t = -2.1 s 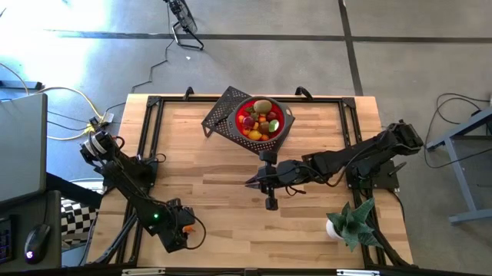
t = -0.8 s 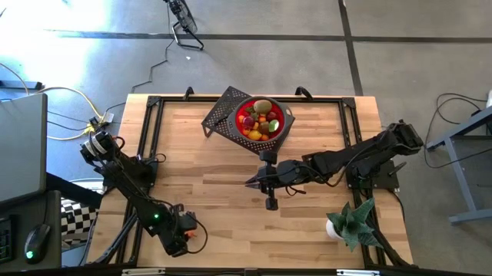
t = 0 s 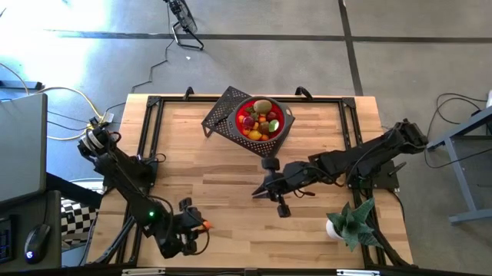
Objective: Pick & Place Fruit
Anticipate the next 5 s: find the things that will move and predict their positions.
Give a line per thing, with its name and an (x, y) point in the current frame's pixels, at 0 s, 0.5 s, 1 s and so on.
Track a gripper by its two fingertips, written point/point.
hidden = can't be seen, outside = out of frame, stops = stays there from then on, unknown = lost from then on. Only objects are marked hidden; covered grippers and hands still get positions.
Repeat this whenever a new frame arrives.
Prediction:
small orange fruit: (206, 225) (226, 203) (241, 187) (248, 178) (248, 177) (248, 177) (248, 177) (248, 179) stops
robot's left gripper: (208, 222)/(208, 230) (228, 200)/(229, 208) (243, 180)/(244, 188) (250, 173)/(251, 181) (250, 173)/(251, 181) (251, 173)/(252, 181) (250, 173)/(251, 181) (250, 173)/(251, 181) (250, 173)/(251, 181) (251, 175)/(251, 183) (251, 171)/(252, 186)
robot's right gripper: (254, 196)/(253, 194) (253, 196)/(253, 194) (264, 188)/(263, 186) (275, 191)/(275, 189) (271, 187)/(271, 184) (265, 188)/(267, 174) (255, 188)/(256, 177) (255, 185)/(255, 180) stops

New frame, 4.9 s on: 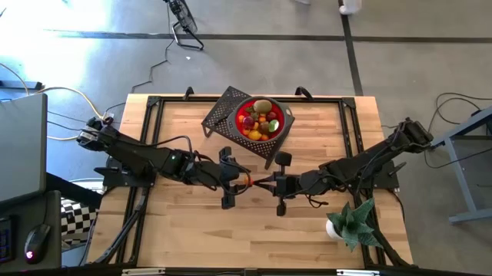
small orange fruit: (248, 182) (248, 183) (250, 176) (252, 168) (256, 154) (263, 130) (264, 119) stops
robot's left gripper: (251, 171)/(252, 185) (251, 171)/(252, 187) (255, 170)/(257, 186) (244, 162)/(244, 179) (225, 159)/(226, 175) (224, 159)/(224, 175) (224, 159)/(225, 175) (223, 158)/(224, 174) (218, 154)/(220, 169) (211, 160)/(212, 175) (201, 163)/(201, 178)
robot's right gripper: (255, 183)/(255, 183) (255, 183)/(255, 183) (256, 183)/(256, 183) (259, 176)/(259, 176) (261, 159)/(261, 159) (269, 126)/(269, 126) (269, 120)/(269, 120) (267, 122)/(271, 116) (274, 129)/(276, 123) (282, 146)/(282, 146) (286, 153)/(286, 153)

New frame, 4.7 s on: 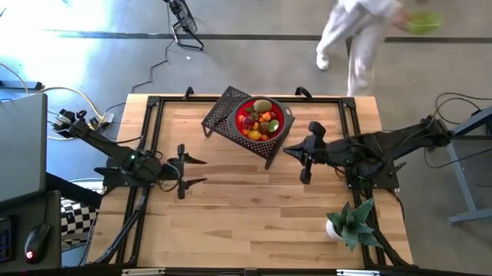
robot's left gripper: (207, 164)/(208, 179) (199, 164)/(198, 179) (193, 166)/(191, 181) (189, 177)/(184, 191) stops
robot's right gripper: (283, 149)/(283, 149) (286, 159)/(286, 159) (286, 160)/(286, 160) (288, 166)/(288, 166) (308, 158)/(308, 158) (320, 157)/(320, 157) (321, 160)/(321, 159) (315, 162)/(315, 162) (313, 154)/(313, 154) stops

